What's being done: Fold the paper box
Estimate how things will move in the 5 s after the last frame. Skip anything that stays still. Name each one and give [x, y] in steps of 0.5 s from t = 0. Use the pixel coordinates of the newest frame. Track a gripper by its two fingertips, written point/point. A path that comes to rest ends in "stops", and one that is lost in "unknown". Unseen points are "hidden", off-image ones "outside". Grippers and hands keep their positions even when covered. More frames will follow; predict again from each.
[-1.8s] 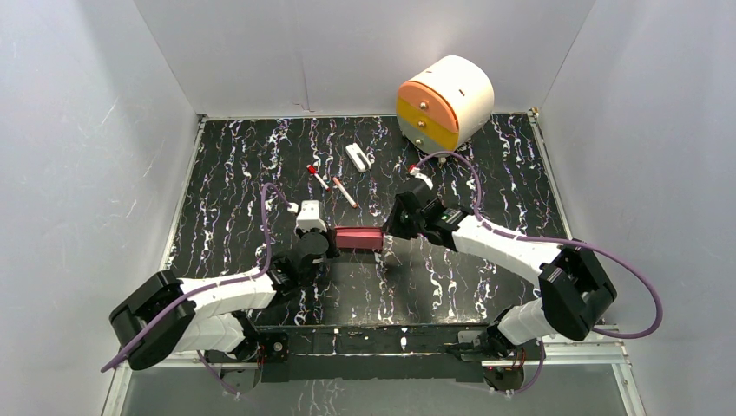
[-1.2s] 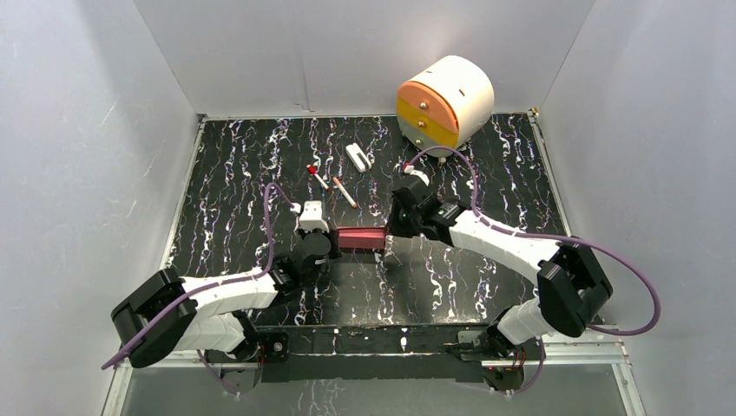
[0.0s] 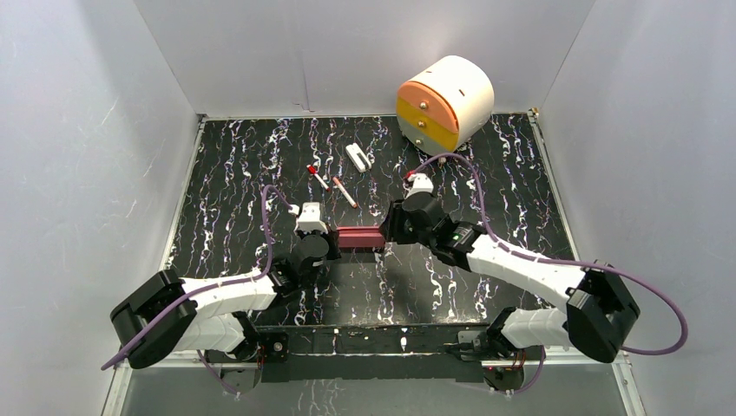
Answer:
robot's left gripper: [335, 232]/[337, 232] [335, 232]/[337, 232] [336, 232]/[337, 232] [332, 233]/[339, 233] [328, 251]/[352, 249] [316, 237]/[332, 225] [330, 236]/[336, 230] [333, 235]/[336, 233] [326, 241]/[334, 234] [327, 233]/[333, 228] [330, 228]/[334, 225]

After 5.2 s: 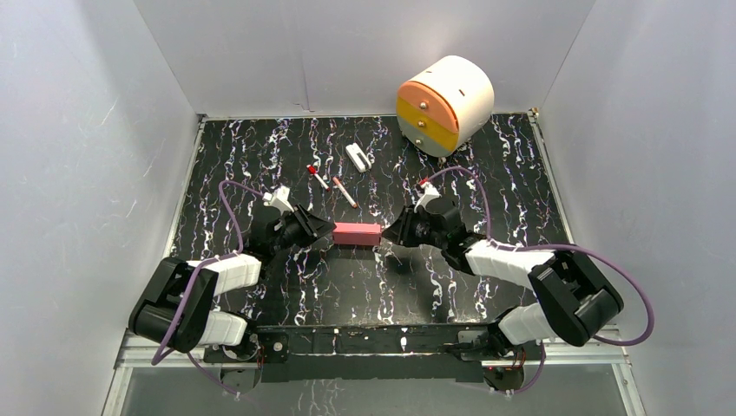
pink paper box: [357, 236] [357, 236] [357, 235] [357, 234] [357, 233] [356, 233] [354, 234] [350, 236] [347, 262] [344, 276] [345, 278]
robot's left gripper: [330, 227]/[334, 225] [331, 227]/[334, 225] [331, 227]/[334, 225] [332, 226]/[334, 224] [330, 225]/[333, 223] [329, 225]/[332, 222] [329, 225]/[332, 222] [319, 228]/[328, 222] [252, 217]/[273, 211] [235, 233]/[265, 227] [235, 234]/[266, 228]
robot's right gripper: [383, 233]/[387, 233] [385, 241]/[393, 241] [379, 230]/[386, 230] [380, 229]/[382, 229] [382, 230]/[397, 226] [362, 241]/[372, 217] [360, 240]/[363, 218] [357, 244]/[357, 229] [357, 259]/[355, 244] [348, 272]/[345, 255] [348, 265]/[345, 248]

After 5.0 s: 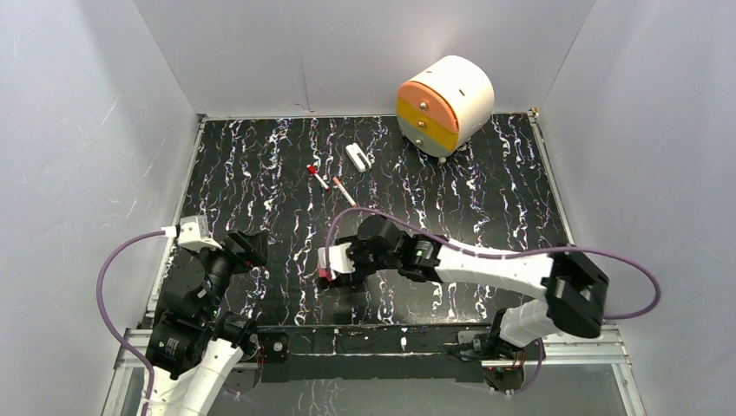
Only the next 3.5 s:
robot's left gripper: [236, 234]/[266, 228] [251, 236]/[281, 229] [231, 233]/[264, 224] [220, 233]/[254, 223] [223, 232]/[258, 223] [224, 232]/[258, 224] [210, 227]/[246, 220] unknown
robot's right gripper: [347, 264]/[345, 246] [380, 234]/[382, 217] [438, 199]/[449, 184] [442, 205]/[453, 190] [464, 214]/[500, 213] [467, 211]/[504, 212] [476, 212]/[513, 212] unknown

